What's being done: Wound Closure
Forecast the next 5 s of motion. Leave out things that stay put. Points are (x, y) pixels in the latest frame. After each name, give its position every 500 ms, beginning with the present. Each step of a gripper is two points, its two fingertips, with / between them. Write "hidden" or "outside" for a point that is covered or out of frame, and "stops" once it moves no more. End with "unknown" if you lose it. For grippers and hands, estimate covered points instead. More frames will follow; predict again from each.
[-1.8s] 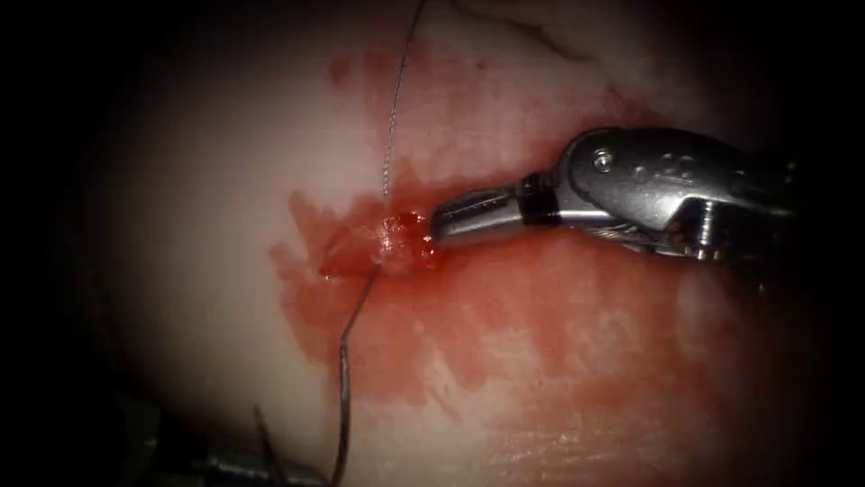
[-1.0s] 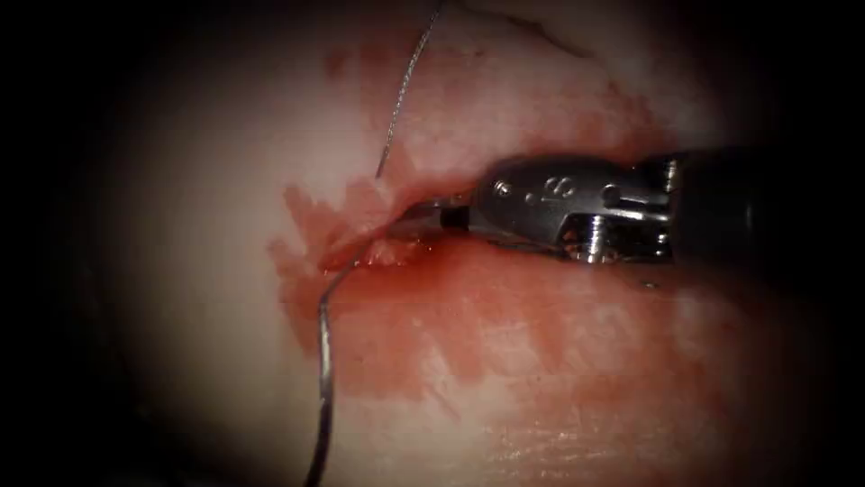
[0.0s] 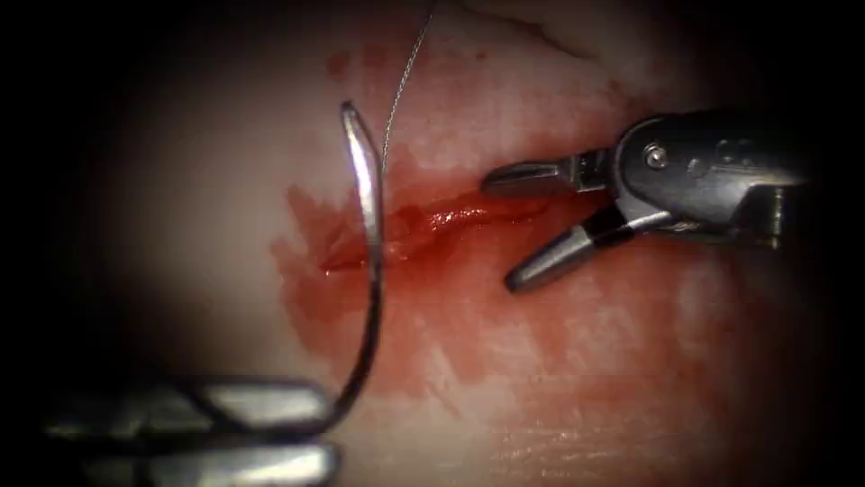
curved suture needle: (365, 284) (393, 216) (416, 192) (428, 193) (452, 209) (477, 241) (466, 249) (461, 249) (453, 252) (452, 251) (412, 187)
braided suture thread: (388, 135) (397, 130) (399, 131) (400, 131) (402, 130) (401, 123) (400, 120) (399, 121) (400, 126) (398, 127) (387, 125)
left gripper: (333, 403)/(338, 461) (383, 331)/(387, 369) (418, 311)/(421, 339) (432, 317)/(433, 345) (440, 314)/(446, 356) (338, 308)/(345, 363) (360, 277)/(361, 299) (401, 245)/(401, 258) (401, 241)/(400, 251) (377, 261)/(374, 271) (373, 283)/(369, 292)
right gripper: (482, 184)/(508, 284) (485, 159)/(486, 236) (464, 138)/(447, 196) (409, 150)/(391, 188) (400, 159)/(389, 177) (415, 143)/(411, 169) (395, 135)/(394, 166) (389, 130)/(389, 163) (381, 134)/(379, 166) (381, 131)/(379, 163) (342, 77)/(341, 111)

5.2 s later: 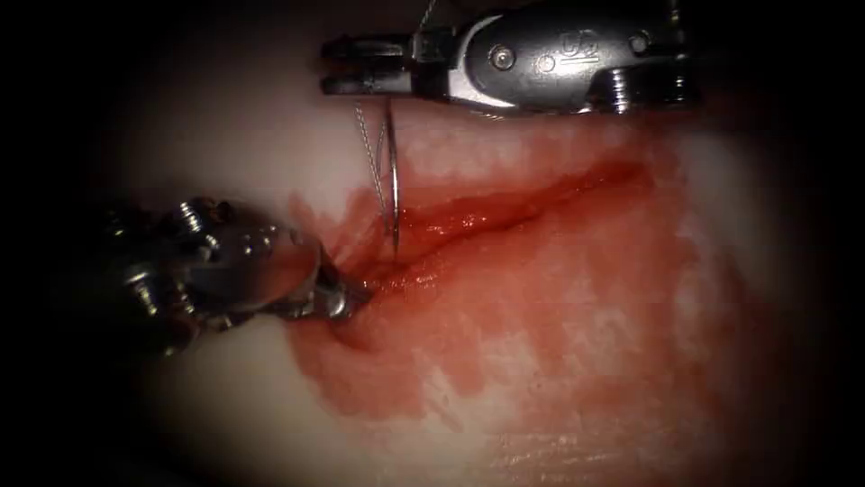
curved suture needle: (392, 156) (374, 189) (388, 179) (379, 184) (382, 189) (380, 192) (374, 205) (377, 220) (380, 248) (373, 262) (366, 276)
braided suture thread: (383, 124) (383, 142) (395, 138) (391, 139) (391, 141) (389, 138) (389, 137) (389, 135) (388, 135) (381, 134) (373, 133)
left gripper: (374, 291)/(369, 300) (346, 284)/(339, 298) (369, 296)/(365, 314) (370, 300)/(365, 316) (380, 373)/(377, 390) (409, 370)/(405, 386) (400, 367)/(396, 375) (393, 369)/(388, 377) (386, 368)/(383, 379) (372, 369)/(370, 386) (357, 370)/(357, 393)
right gripper: (322, 50)/(322, 85) (301, 104)/(301, 138) (326, 110)/(327, 143) (317, 120)/(318, 154) (319, 134)/(321, 167) (315, 124)/(317, 159) (304, 136)/(304, 171) (311, 146)/(307, 175) (325, 163)/(321, 193) (349, 155)/(349, 210) (372, 147)/(377, 227)

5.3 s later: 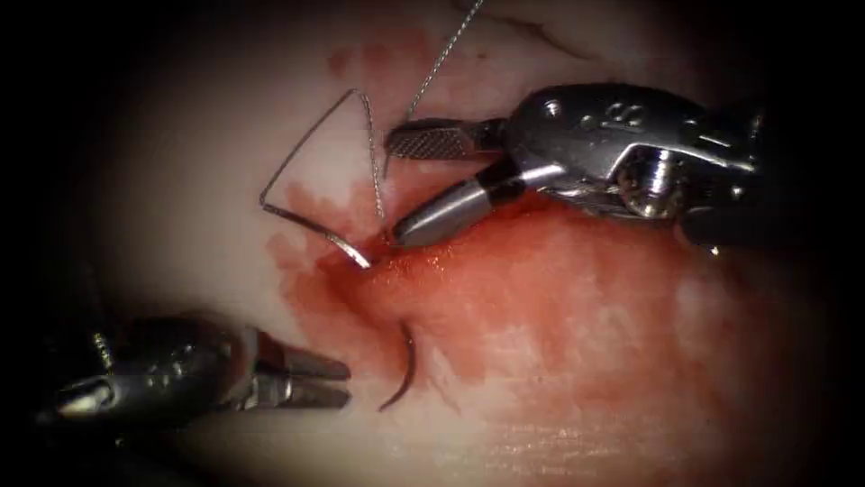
curved suture needle: (362, 284) (362, 285) (371, 293) (383, 314) (383, 321) (385, 314) (391, 371) (395, 441) (380, 452) (340, 425) (278, 328)
braided suture thread: (369, 133) (369, 134) (405, 132) (445, 134) (449, 139) (449, 137) (434, 158) (415, 186) (402, 187) (393, 173) (383, 164)
left gripper: (349, 371)/(349, 398) (377, 351)/(392, 430) (426, 341)/(440, 392) (435, 363)/(442, 390) (429, 373)/(434, 400) (429, 367)/(436, 393) (438, 421)/(443, 439) (446, 478)/(449, 485) outside outside (301, 368)/(301, 423)
right gripper: (387, 142)/(393, 237) (420, 127)/(434, 223) (420, 128)/(434, 222) (417, 146)/(434, 245) (430, 265)/(437, 300) (419, 318)/(423, 335) (418, 299)/(422, 315) (428, 285)/(432, 301) (424, 310)/(426, 326) (419, 283)/(421, 297) (421, 262)/(422, 276)

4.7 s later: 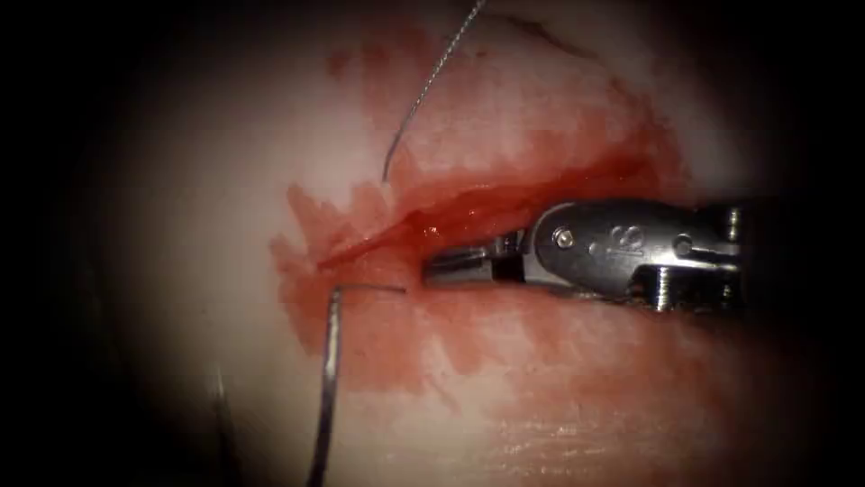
curved suture needle: (318, 413) (264, 267) (257, 144) (238, 195) (255, 225) (236, 226) (162, 182) (157, 183) (218, 229) (267, 264) (253, 256)
braided suture thread: (389, 169) (378, 157) (364, 140) (364, 155) (382, 202) (398, 204) (413, 141) (427, 130) (447, 167) (463, 238) (474, 252)
left gripper: outside (301, 329)/(301, 380) (291, 186)/(294, 223) (270, 251)/(273, 291) (282, 290)/(285, 330) (238, 300)/(241, 341) (112, 269)/(112, 312) (96, 270)/(97, 313) (185, 297)/(187, 339) (249, 325)/(250, 367) (226, 321)/(227, 365)
right gripper: (423, 264)/(424, 277) (418, 260)/(421, 292) (407, 254)/(418, 354) (418, 258)/(418, 345) (469, 335)/(469, 385) (486, 371)/(490, 418) (454, 344)/(464, 440) (444, 340)/(454, 433) (434, 388)/(437, 436) (442, 478)/(442, 485) outside

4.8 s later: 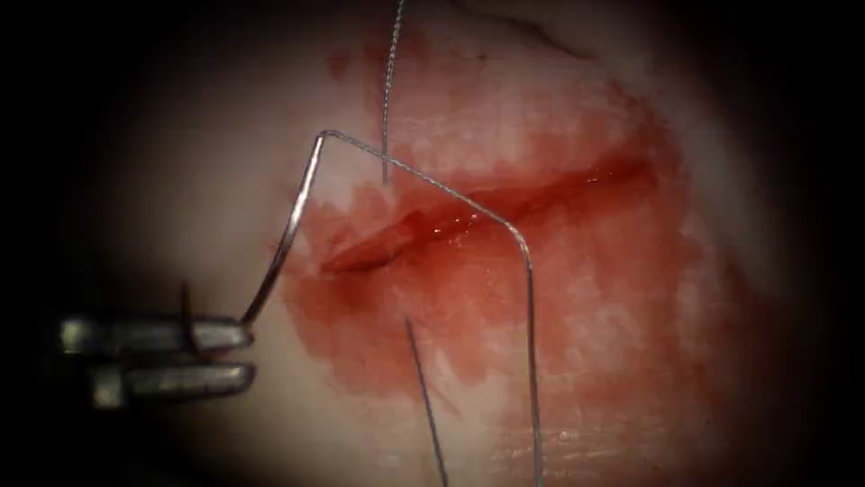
curved suture needle: (272, 269) (224, 235) (242, 250) (262, 264) (287, 279) (341, 291) (394, 300) (355, 282) (327, 272) (329, 276) (335, 280)
braided suture thread: (459, 271) (495, 225) (504, 218) (516, 221) (536, 262) (552, 274) (574, 277) (558, 265) (547, 257) stops
left gripper: (253, 334)/(254, 376) (186, 300)/(186, 348) (212, 315)/(212, 360) (238, 331)/(238, 375) (268, 352)/(268, 394) (326, 374)/(326, 416) (382, 391)/(382, 432) (339, 366)/(340, 405) (308, 353)/(309, 391) (310, 358)/(310, 398) (316, 363)/(316, 403)
right gripper: outside (527, 348)/(537, 467) (454, 337)/(458, 400) (412, 359)/(411, 374) (476, 482)/(476, 485) outside outside outside (513, 258)/(478, 380) (442, 304)/(422, 369) (451, 343)/(446, 358)

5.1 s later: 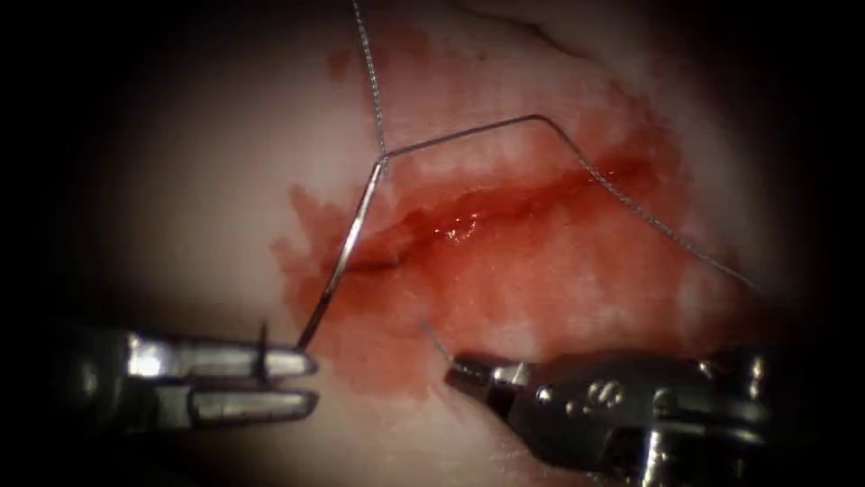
braided suture thread: (554, 257) (541, 257) (543, 257) (540, 257) (538, 257) (534, 256) (522, 252) (531, 257) (539, 257) stops
right gripper: (451, 363)/(446, 377) outside (543, 436)/(520, 485) (472, 348)/(442, 422) (420, 282)/(391, 359) (439, 295)/(434, 311) outside outside (474, 378)/(445, 465) (450, 288)/(418, 376) (447, 344)/(434, 380)

